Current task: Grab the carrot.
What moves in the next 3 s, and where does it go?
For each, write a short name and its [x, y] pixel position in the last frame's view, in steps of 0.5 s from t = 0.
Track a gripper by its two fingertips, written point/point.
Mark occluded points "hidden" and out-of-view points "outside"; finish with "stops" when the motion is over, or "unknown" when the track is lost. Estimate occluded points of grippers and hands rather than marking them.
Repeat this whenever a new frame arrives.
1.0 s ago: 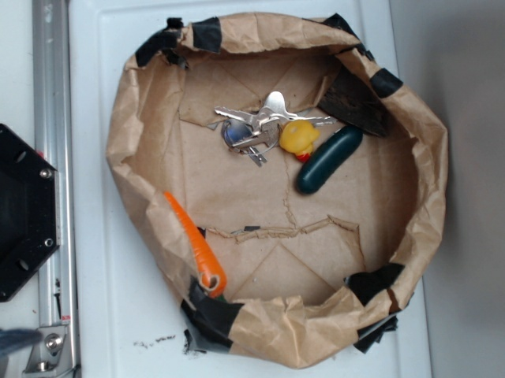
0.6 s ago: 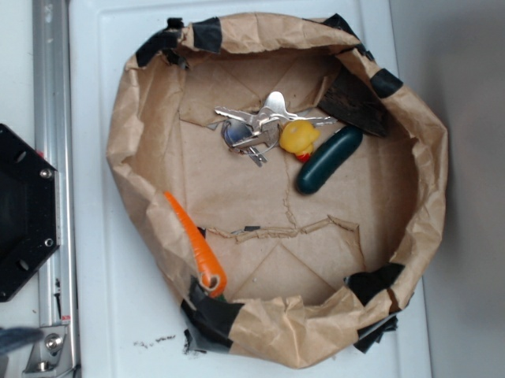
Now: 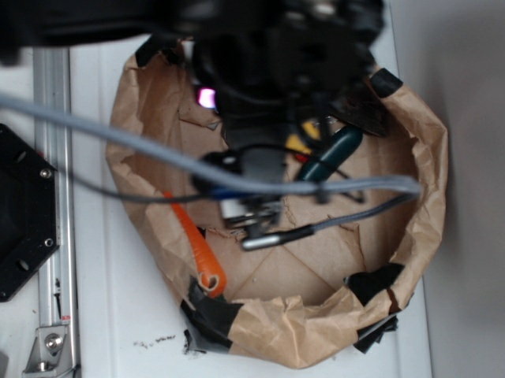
orange toy carrot: [199, 250] [199, 251] [199, 255] [203, 260] [232, 253] [269, 208] [297, 156]
robot's right gripper: [213, 114]/[226, 208] [242, 155]/[248, 232] [206, 221]/[195, 294] [192, 250]/[164, 319] [204, 224]/[178, 287] [242, 200]/[234, 244] [266, 151]/[266, 200]

